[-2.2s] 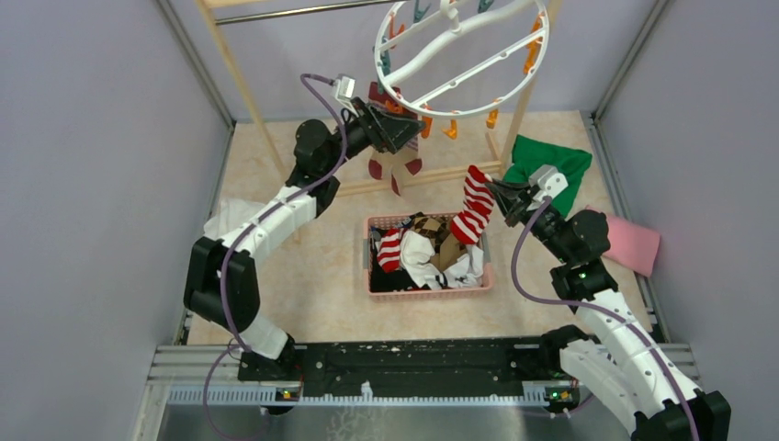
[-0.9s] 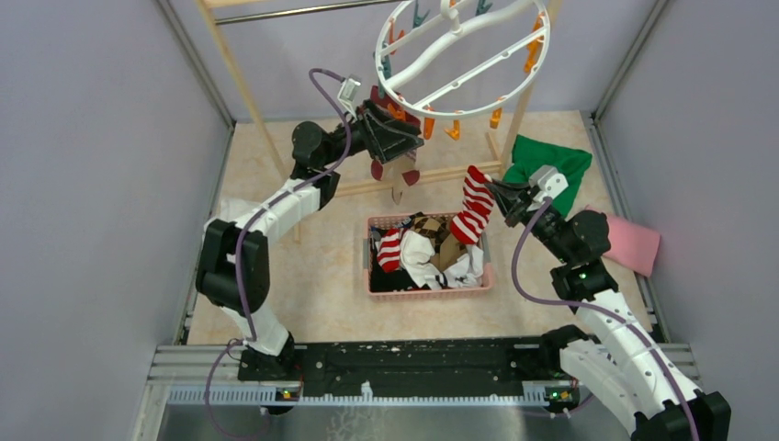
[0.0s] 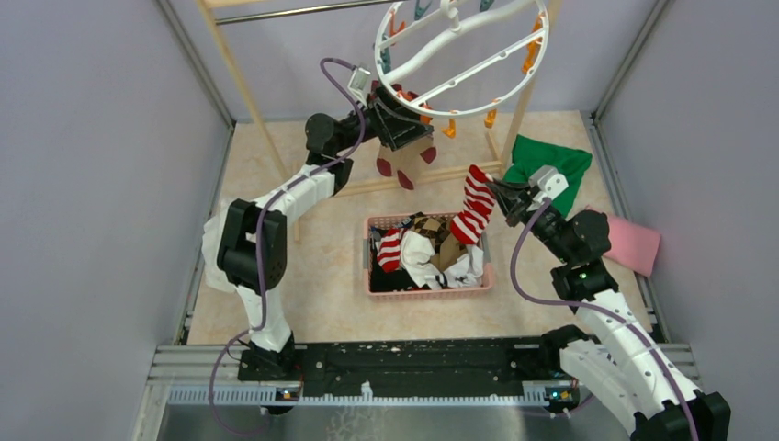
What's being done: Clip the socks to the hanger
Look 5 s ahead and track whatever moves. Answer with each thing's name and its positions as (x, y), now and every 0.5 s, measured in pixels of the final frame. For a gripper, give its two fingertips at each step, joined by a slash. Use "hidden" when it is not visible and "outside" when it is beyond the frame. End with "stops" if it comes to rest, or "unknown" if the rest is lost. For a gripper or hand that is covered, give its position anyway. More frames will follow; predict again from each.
red and white striped sock: (473, 206) (473, 206) (473, 206) (473, 206) (471, 208) (469, 211) (456, 199) (442, 185) (432, 176) (430, 169) (431, 166)
tan sock with maroon stripes: (413, 143) (414, 139) (413, 138) (410, 140) (411, 139) (407, 139) (402, 144) (400, 147) (400, 148) (400, 147) (394, 151)
robot's right gripper: (489, 179)/(490, 178) (489, 179)/(490, 178) (489, 179)/(490, 178) (489, 179)/(490, 178) (483, 183)/(484, 182) (481, 184)/(482, 183) (467, 175)/(467, 174) (452, 156)/(453, 155) (445, 143)/(446, 143) (444, 135)/(445, 135) (443, 134)/(444, 133)

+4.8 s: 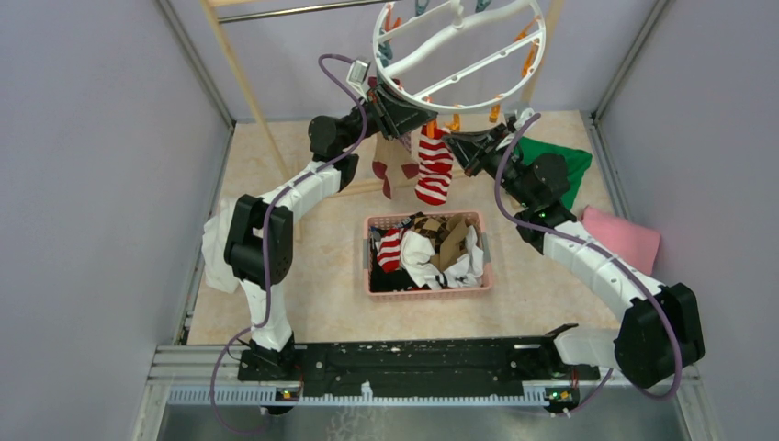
white round clip hanger: (459, 43) (446, 45) (433, 48) (422, 50) stops
red and white striped sock: (435, 164) (423, 168) (412, 172) (401, 175) (391, 175) (391, 172) (397, 171) (401, 172) (405, 173) stops
tan sock with maroon stripes: (383, 130) (369, 135) (355, 139) (343, 142) (342, 141) (351, 137) (358, 136) (357, 139) (357, 143) stops
tan sock with maroon stripes: (398, 149) (385, 155) (373, 161) (362, 165) (358, 160) (363, 153) (370, 151) (373, 155) (375, 160) stops
robot's left gripper: (435, 110)/(435, 112) (435, 111)/(434, 119) (417, 123)/(423, 134) (398, 129)/(411, 136) (390, 117)/(407, 122) (384, 114)/(402, 113) (370, 125)/(395, 123) (344, 147)/(372, 151) (342, 202)/(368, 205) (368, 252)/(390, 255) (385, 263)/(406, 270)
robot's right gripper: (444, 134)/(444, 133) (443, 134)/(444, 133) (436, 156)/(448, 145) (438, 187)/(453, 164) (440, 190)/(455, 165) (442, 191)/(456, 167) (442, 193)/(457, 169) (446, 213)/(457, 184) (456, 243)/(464, 219) (464, 251)/(474, 230) (464, 246)/(475, 228)

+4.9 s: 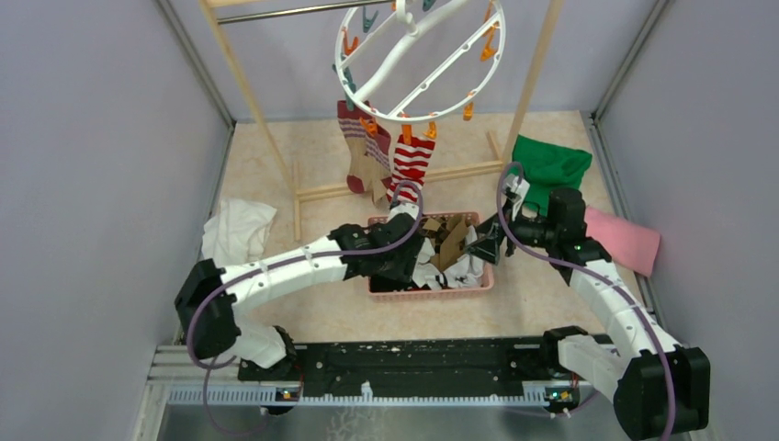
red and white striped sock: hidden hidden (392, 255) (431, 251) (461, 258) (459, 261) (458, 263) (458, 263) (460, 253) (462, 240) (464, 232)
robot's left gripper: (386, 263)/(407, 270) (382, 255)/(393, 259) (390, 249)/(390, 249) (419, 241)/(419, 241) (459, 243)/(459, 243) (458, 246)/(458, 246) (457, 250)/(457, 250) (462, 249)/(462, 249) (426, 202)/(443, 244) (414, 217)/(433, 256) (437, 210)/(453, 237)
robot's right gripper: (464, 247)/(475, 229) (464, 244)/(474, 225) (464, 249)/(471, 226) (457, 264)/(455, 227) (448, 257)/(445, 227) (455, 274)/(449, 237) (453, 268)/(449, 234) (449, 250)/(449, 242) (450, 236)/(450, 235) (459, 213)/(459, 212) (461, 208)/(461, 207)

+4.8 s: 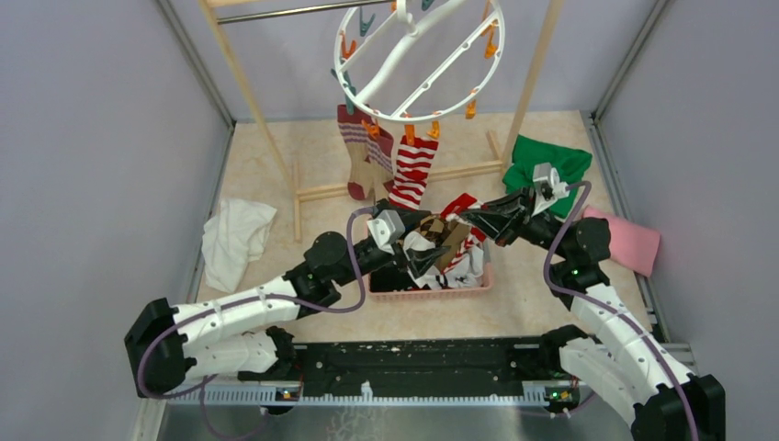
red and white striped sock: (464, 231) (464, 233) (466, 233) (456, 236) (446, 236) (441, 230) (448, 225) (456, 222) (454, 222) (454, 231) (449, 245)
robot's left gripper: (432, 214)/(450, 246) (443, 206)/(456, 227) (454, 213)/(454, 213) (441, 208)/(441, 208) (428, 195)/(428, 195) (438, 206)/(438, 206) (444, 198)/(444, 198) (453, 194)/(453, 194) (458, 191)/(458, 191) (438, 189)/(454, 188) (394, 203)/(412, 242)
robot's right gripper: (461, 208)/(461, 207) (460, 210)/(461, 209) (460, 210)/(461, 209) (458, 222)/(467, 196) (466, 216)/(475, 193) (449, 209)/(451, 205) (450, 229)/(458, 201) (446, 213)/(455, 197) (448, 208)/(455, 197) (449, 207)/(450, 205) (441, 239)/(441, 237)

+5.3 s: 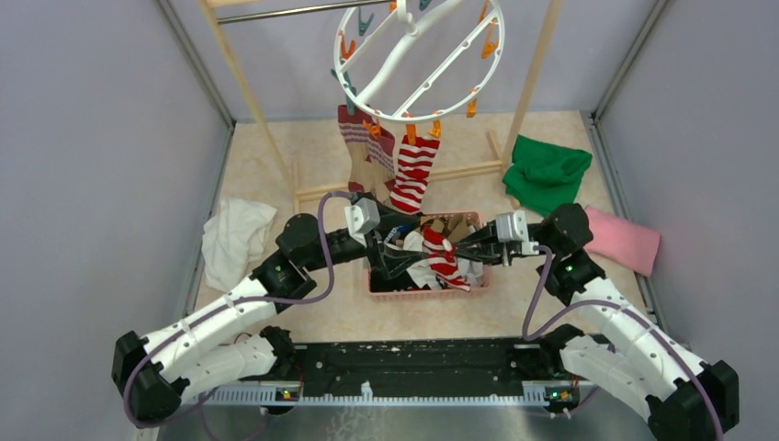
red and white striped sock: (444, 259) (444, 259) (439, 257) (434, 254) (439, 251) (450, 239) (461, 227) (463, 213) stops
robot's left gripper: (417, 220)/(428, 253) (432, 229)/(435, 241) (429, 234)/(429, 234) (426, 232)/(426, 232) (426, 231)/(426, 231) (405, 184)/(426, 210) (415, 182)/(435, 204) (405, 179)/(421, 192) (375, 146)/(398, 150) (382, 180)/(397, 189) (391, 164)/(409, 175)
robot's right gripper: (438, 251)/(438, 249) (439, 252)/(438, 250) (439, 254)/(438, 237) (440, 246)/(440, 229) (441, 236)/(441, 234) (458, 214)/(458, 213) (462, 205)/(462, 204) (461, 190)/(461, 189) (469, 179)/(470, 178) (469, 187)/(469, 186) (469, 190)/(470, 189)

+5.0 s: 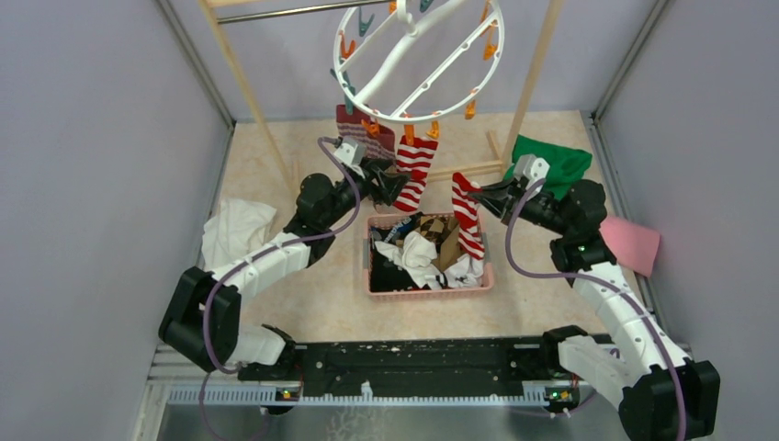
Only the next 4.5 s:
red and white striped sock: (413, 173) (411, 171) (375, 159) (350, 148) (348, 142) (347, 146) (353, 152) (365, 157) stops
tan sock with maroon stripes: (355, 149) (355, 149) (347, 132) (351, 118) (363, 111) (364, 113) (362, 119) stops
tan sock with maroon stripes: (380, 166) (380, 166) (351, 150) (343, 136) (356, 128) (358, 134) (358, 141) stops
robot's left gripper: (392, 162)/(410, 173) (402, 157)/(402, 157) (364, 138)/(364, 138) (340, 127)/(340, 127) (339, 120)/(339, 120) (338, 122)/(343, 122) (327, 126)/(340, 126) (325, 143)/(337, 141) (346, 159)/(358, 152) (378, 177)/(403, 168)
robot's right gripper: (469, 190)/(470, 189) (470, 191)/(470, 190) (469, 191)/(470, 190) (467, 196)/(467, 195) (466, 199)/(466, 197) (466, 199)/(466, 198) (465, 199)/(466, 198) (464, 199)/(465, 198) (459, 202)/(459, 201) (459, 203)/(460, 202)

